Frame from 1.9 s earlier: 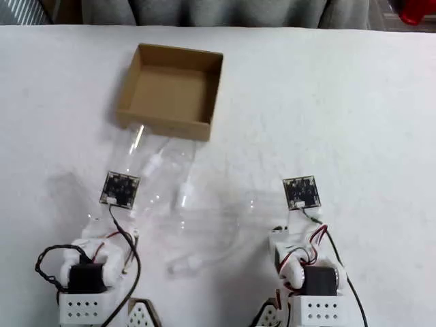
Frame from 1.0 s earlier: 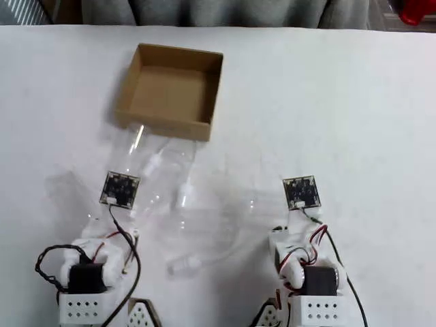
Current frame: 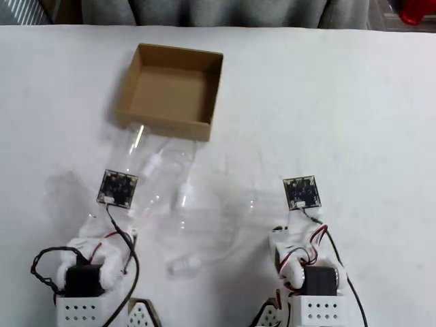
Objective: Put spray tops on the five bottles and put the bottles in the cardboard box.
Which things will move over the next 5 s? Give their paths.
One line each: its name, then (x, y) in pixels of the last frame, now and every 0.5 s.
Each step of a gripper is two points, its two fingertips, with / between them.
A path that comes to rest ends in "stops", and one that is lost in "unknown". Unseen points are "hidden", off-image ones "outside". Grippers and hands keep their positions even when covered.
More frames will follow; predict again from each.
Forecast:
clear plastic bottle: (75, 207) (75, 207) (75, 207) (75, 207) (75, 207) (74, 207) (65, 207) (50, 208) (44, 210) (29, 213) (25, 213)
left gripper: (109, 225)/(116, 227) (88, 209)/(107, 210) (67, 197)/(97, 198) (52, 194)/(83, 192) (38, 199)/(70, 192) (38, 204)/(75, 196) (42, 204)/(78, 194) (39, 199)/(76, 190) (38, 205)/(76, 198) (15, 214)/(52, 199) (1, 219)/(29, 189)
right gripper: (297, 230)/(302, 230) (303, 230)/(309, 230) (307, 230)/(313, 230) stops

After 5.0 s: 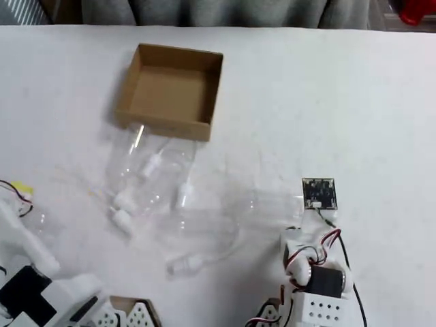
clear plastic bottle: (25, 213) (24, 207) (24, 205) (24, 203) (26, 200) (29, 196) (29, 195) stops
left gripper: (1, 219)/(29, 189) (4, 219)/(35, 192) (2, 216)/(31, 203) (17, 213)/(49, 225) (32, 205)/(65, 225) (43, 199)/(77, 215) (45, 187)/(81, 202) (42, 173)/(80, 192) (37, 163)/(74, 184) (26, 160)/(57, 182) (20, 160)/(49, 184)

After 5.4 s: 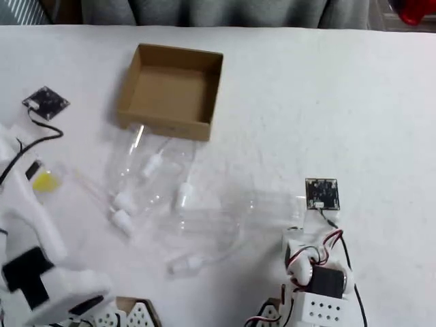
left gripper: (20, 161)/(50, 185) (41, 189)/(73, 209) (61, 216)/(97, 232) (74, 233)/(111, 247) stops
right gripper: (313, 231)/(318, 231) (313, 229)/(318, 229) (313, 228)/(319, 227) (311, 210)/(317, 209) (305, 167)/(312, 166) (259, 127)/(274, 124) (220, 110)/(241, 106) (208, 112)/(230, 108) (203, 113)/(219, 110) (205, 115)/(216, 114) (209, 116)/(216, 116)

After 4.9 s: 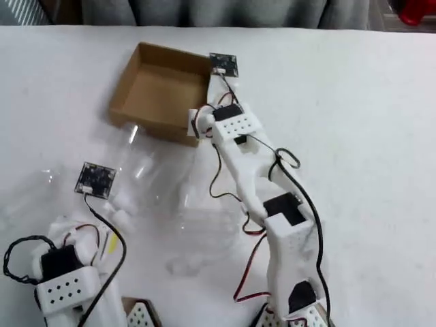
cardboard box: (166, 94) (181, 104) (198, 112) (199, 117) (199, 122) stops
clear plastic bottle: (121, 157) (122, 168) (119, 172) (117, 173) stops
clear plastic bottle: (168, 177) (167, 184) (166, 190) (163, 194) (159, 198) stops
clear plastic bottle: (266, 206) (266, 206) (266, 206) (266, 206) (266, 206) (266, 206) (267, 207) (273, 204) (281, 197) stops
white spray top: (145, 166) (148, 176) (151, 178) (150, 180) stops
white spray top: (123, 202) (117, 210) (109, 218) (107, 220) (105, 223) stops
white spray top: (121, 220) (111, 228) hidden hidden hidden hidden hidden hidden hidden (95, 240) (95, 240)
left gripper: (77, 233)/(113, 246) (77, 233)/(113, 246) (77, 233)/(113, 246) (77, 233)/(113, 246) (77, 233)/(113, 246) (77, 233)/(113, 246) (77, 233)/(113, 246) (77, 233)/(113, 246) (68, 228)/(105, 242) (51, 212)/(87, 232) (42, 194)/(71, 223)
right gripper: (206, 117)/(213, 117) (223, 114)/(230, 113) (242, 121)/(248, 119) (242, 122)/(252, 117) (242, 123)/(257, 115) (260, 130)/(276, 122) (282, 162)/(299, 155) (302, 185)/(319, 181) (312, 184)/(330, 181) stops

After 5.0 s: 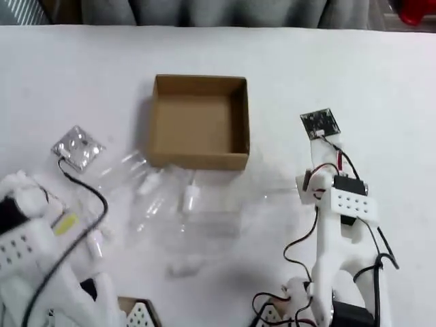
left gripper: (42, 194)/(71, 223) (35, 183)/(59, 205) (29, 177)/(50, 196) (24, 171)/(46, 191) (24, 170)/(50, 190) (23, 168)/(49, 185) (24, 171)/(51, 188) (26, 175)/(54, 193) (27, 179)/(57, 198) (24, 179)/(50, 192) (25, 180)/(52, 195)

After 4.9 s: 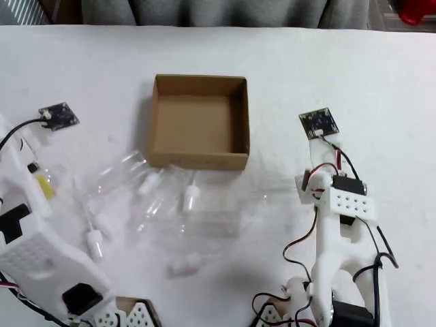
clear plastic bottle: (33, 193) (34, 193) (36, 193) (34, 181) (45, 162) (66, 164) (80, 174) (79, 176) (75, 180) stops
left gripper: (25, 180)/(52, 196) (28, 181)/(54, 195) (29, 183)/(56, 196) (25, 169)/(52, 179) (35, 147)/(64, 155) (54, 151)/(84, 149) (62, 159)/(92, 153) (59, 162)/(89, 155) (55, 165)/(84, 156) stops
right gripper: (312, 184)/(330, 181) (312, 184)/(330, 181) (312, 184)/(330, 181) (312, 184)/(330, 181) (312, 184)/(330, 181) (312, 184)/(330, 180) (312, 183)/(330, 179) (283, 202)/(296, 190) (222, 259)/(224, 240) (200, 289)/(194, 270) (196, 282)/(191, 263)

